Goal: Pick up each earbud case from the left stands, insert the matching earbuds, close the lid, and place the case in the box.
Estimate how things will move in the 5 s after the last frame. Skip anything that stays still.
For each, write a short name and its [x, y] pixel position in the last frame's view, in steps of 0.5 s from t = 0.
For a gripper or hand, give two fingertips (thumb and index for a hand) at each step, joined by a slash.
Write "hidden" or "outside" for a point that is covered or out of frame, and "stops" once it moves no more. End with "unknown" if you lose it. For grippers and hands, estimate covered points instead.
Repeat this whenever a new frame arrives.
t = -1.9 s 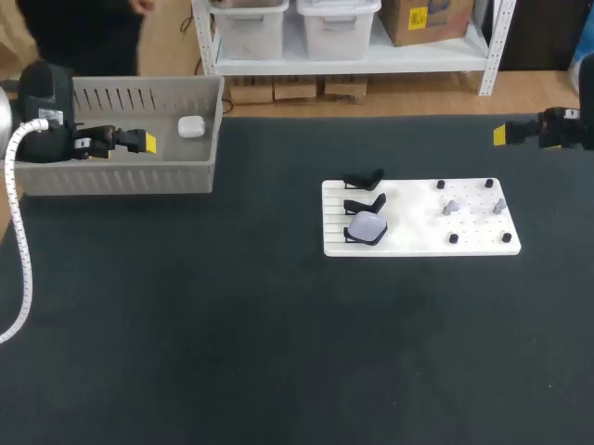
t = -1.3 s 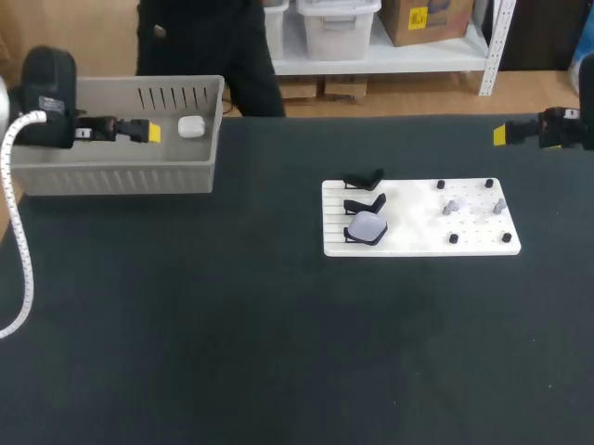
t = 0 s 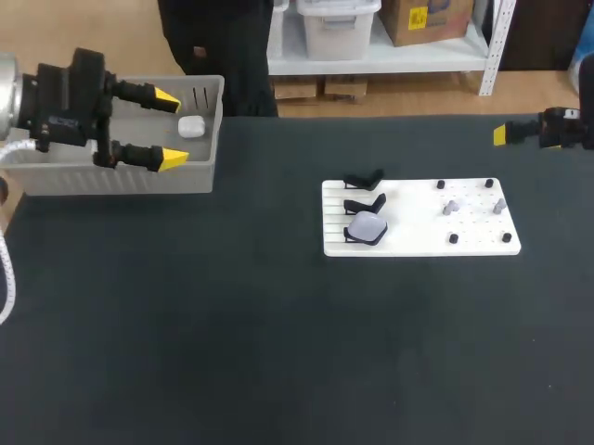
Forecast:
human hand: outside outside outside outside [257, 12]/[268, 8] [260, 15]/[270, 11] [265, 38]/[277, 32] outside outside outside outside
robot's left gripper: [177, 108]/[183, 156] [187, 106]/[194, 153] [218, 123]/[224, 171] [252, 146]/[252, 193] [277, 169]/[274, 214] [298, 194]/[299, 239] [300, 192]/[301, 239] [304, 213]/[306, 255] [323, 209]/[323, 252] [333, 211]/[332, 240] [344, 213]/[343, 237]

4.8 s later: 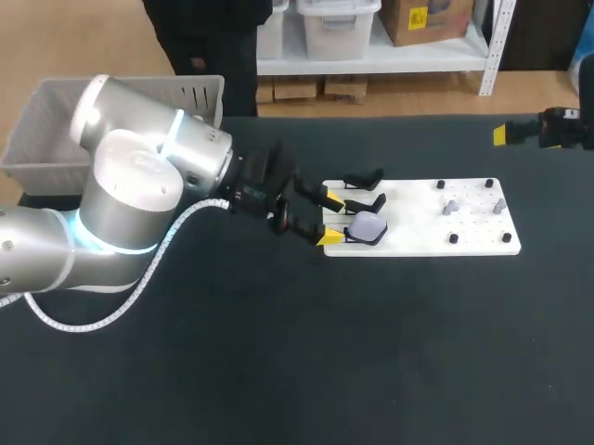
purple earbud case: [367, 227] [367, 227] [367, 227] [367, 227] [367, 226] [369, 223] [372, 219] [375, 215] stops
robot's left gripper: [341, 209]/[340, 238] [347, 213]/[346, 238] [354, 218]/[353, 240] [360, 220]/[359, 239] [364, 222]/[363, 239] [365, 224]/[364, 234] [370, 202]/[368, 214] [376, 213]/[376, 226] stops

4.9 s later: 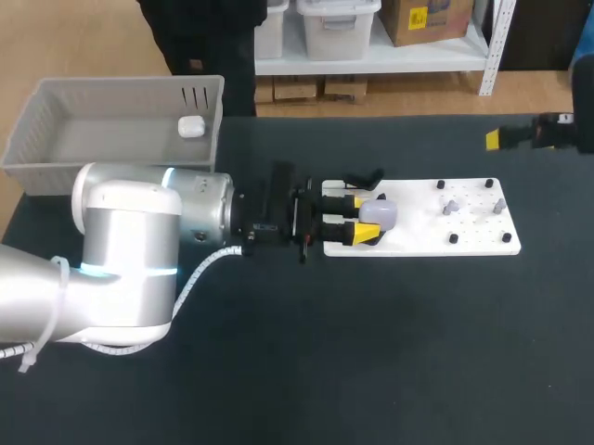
robot's right gripper: [491, 143]/[533, 143] [472, 172]/[512, 163] [428, 220]/[468, 206] [391, 232]/[431, 217] [378, 229]/[418, 217] [380, 224]/[419, 215] [384, 209]/[422, 201] [435, 191]/[475, 174] [481, 204]/[530, 180] [486, 208]/[543, 183] [490, 209]/[526, 196]

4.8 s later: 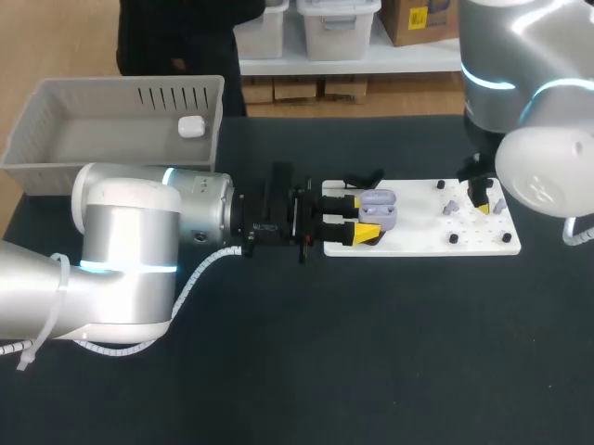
purple earbud: [499, 206] [499, 206] [499, 206] [499, 206] [499, 206] [498, 204] [497, 201] [485, 188] [443, 209] [434, 212] [407, 207]
robot's right gripper: [488, 210]/[532, 194] [489, 209]/[515, 200] [490, 210]/[516, 202] [492, 210]/[514, 202] [494, 209]/[511, 203] [495, 210]/[509, 205] [494, 206]/[505, 202] [482, 193]/[494, 190] [434, 219]/[447, 216] [430, 218]/[443, 215] [410, 208]/[423, 209]

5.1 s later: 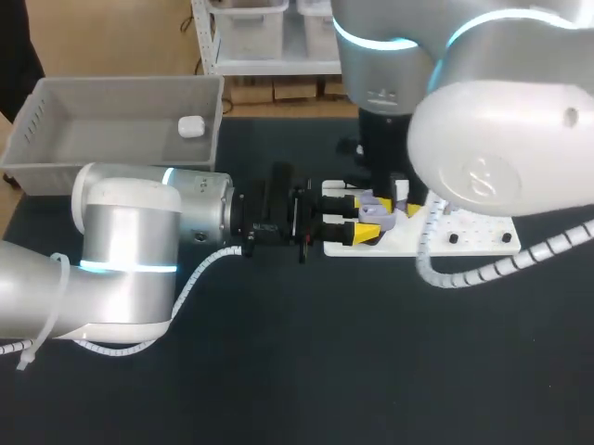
purple earbud: [400, 206] [383, 206] [376, 206] [376, 206] [379, 204] [381, 208] [383, 210] stops
robot's right gripper: [399, 210]/[412, 212] [382, 212]/[394, 216] [374, 204]/[386, 207] [376, 205]/[388, 208] [378, 203]/[389, 206] [380, 207]/[391, 209] [373, 205]/[393, 210] [356, 205]/[409, 212] [431, 221]/[489, 225] [480, 223]/[527, 222] [478, 216]/[516, 216]

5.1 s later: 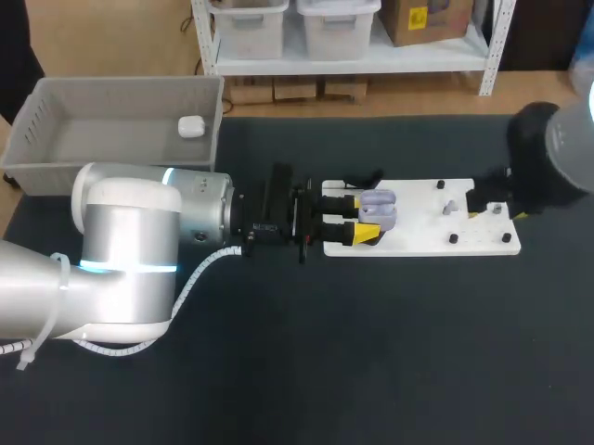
purple earbud: [451, 207] [451, 207] [451, 207] [451, 207] [451, 207] [451, 207] [451, 207] [451, 206] [454, 200] [455, 181] [446, 172]
robot's right gripper: [473, 213]/[510, 214] [450, 212]/[483, 216] [444, 205]/[476, 209] [445, 206]/[472, 210] [443, 206]/[466, 209] [443, 206]/[463, 209] [444, 207]/[463, 210] [447, 208]/[459, 211] [448, 203]/[458, 204] [451, 181]/[461, 181] [435, 172]/[445, 169]

